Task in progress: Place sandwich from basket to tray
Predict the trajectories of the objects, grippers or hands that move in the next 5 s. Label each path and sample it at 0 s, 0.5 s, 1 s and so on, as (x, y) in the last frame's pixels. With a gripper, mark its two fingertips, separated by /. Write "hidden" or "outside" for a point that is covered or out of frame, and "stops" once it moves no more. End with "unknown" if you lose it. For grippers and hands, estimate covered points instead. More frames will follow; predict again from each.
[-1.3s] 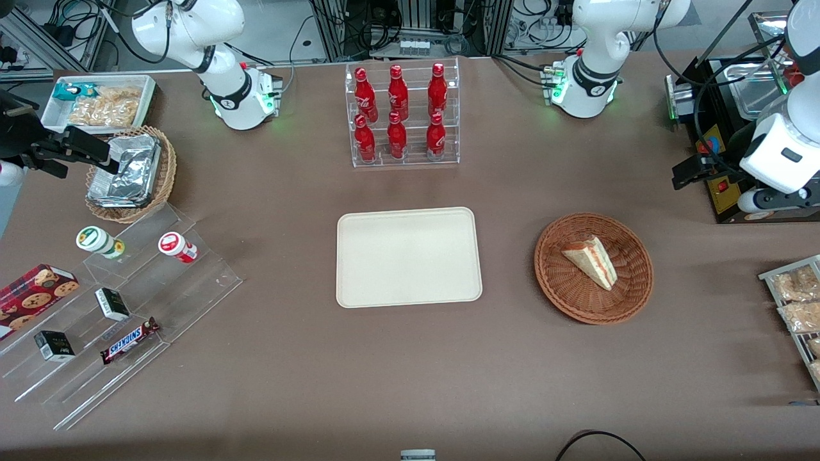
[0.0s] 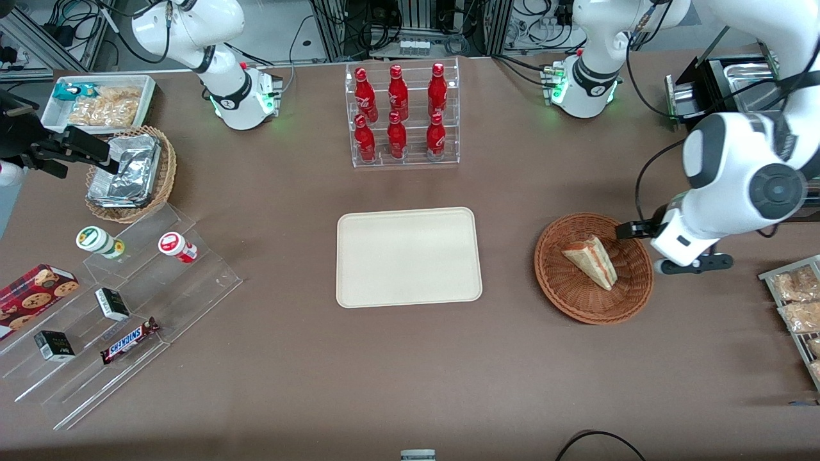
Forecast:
wedge sandwich: (591, 261) (591, 261) (591, 261) (591, 261) (591, 261) (591, 263) (577, 257) (529, 253) (472, 251) (416, 249) (414, 251)
gripper: (621, 236)/(661, 231) (595, 245)/(627, 230) (593, 256)/(614, 230) (585, 263)/(604, 236) (581, 265)/(597, 241) (588, 258)/(592, 251) (583, 247)/(587, 242) (530, 244)/(536, 242) (455, 241)/(461, 240) (414, 234)/(419, 233) (411, 239)/(416, 238)

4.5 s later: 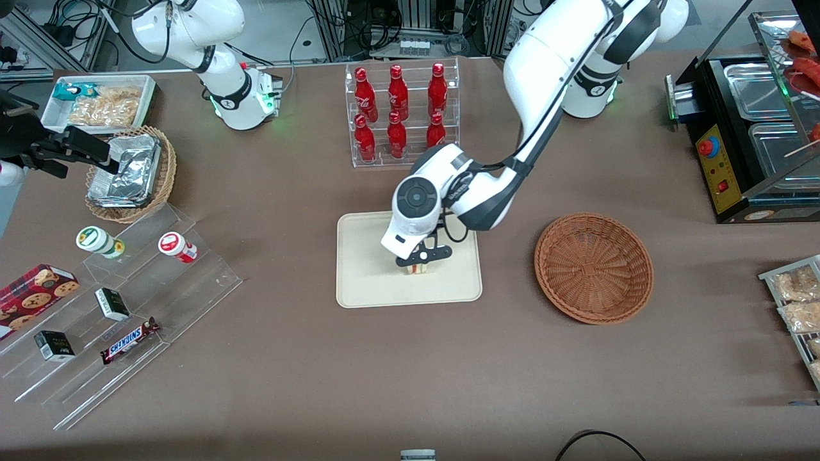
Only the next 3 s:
gripper: (414, 235)/(419, 233) (411, 239)/(416, 238) (400, 242)/(424, 235) (415, 241)/(451, 234) (489, 261)/(527, 247) (560, 256)/(600, 241) (618, 217)/(663, 205)

